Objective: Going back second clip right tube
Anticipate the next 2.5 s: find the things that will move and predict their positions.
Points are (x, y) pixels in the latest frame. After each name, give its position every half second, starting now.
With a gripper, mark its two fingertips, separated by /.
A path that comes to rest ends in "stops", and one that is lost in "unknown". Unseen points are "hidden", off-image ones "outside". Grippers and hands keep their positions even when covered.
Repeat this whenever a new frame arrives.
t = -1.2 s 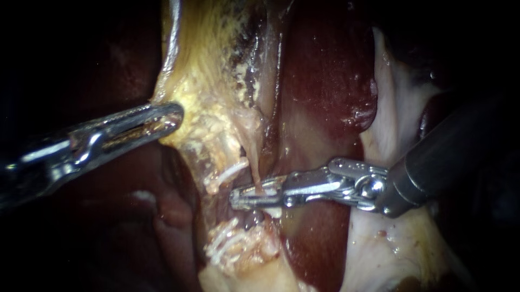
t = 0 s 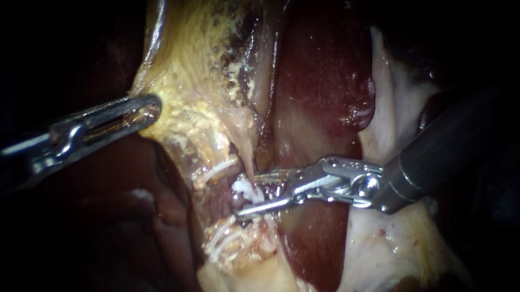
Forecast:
white surgical clip: (248, 189) (247, 193) (246, 198) (248, 196) (248, 197) (256, 199)
yellowish gallbladder: (205, 79) (205, 79) (205, 79) (205, 79) (205, 79) (222, 81)
left gripper: (160, 103)/(158, 112) (160, 103)/(158, 112) (160, 103)/(158, 112) (159, 103)/(158, 112) (159, 103)/(158, 112) (189, 108)/(188, 117)
right gripper: (240, 178)/(236, 214) (234, 183)/(229, 220) (234, 184)/(229, 223) (270, 167)/(273, 210) (289, 145)/(295, 195) (297, 140)/(305, 192)

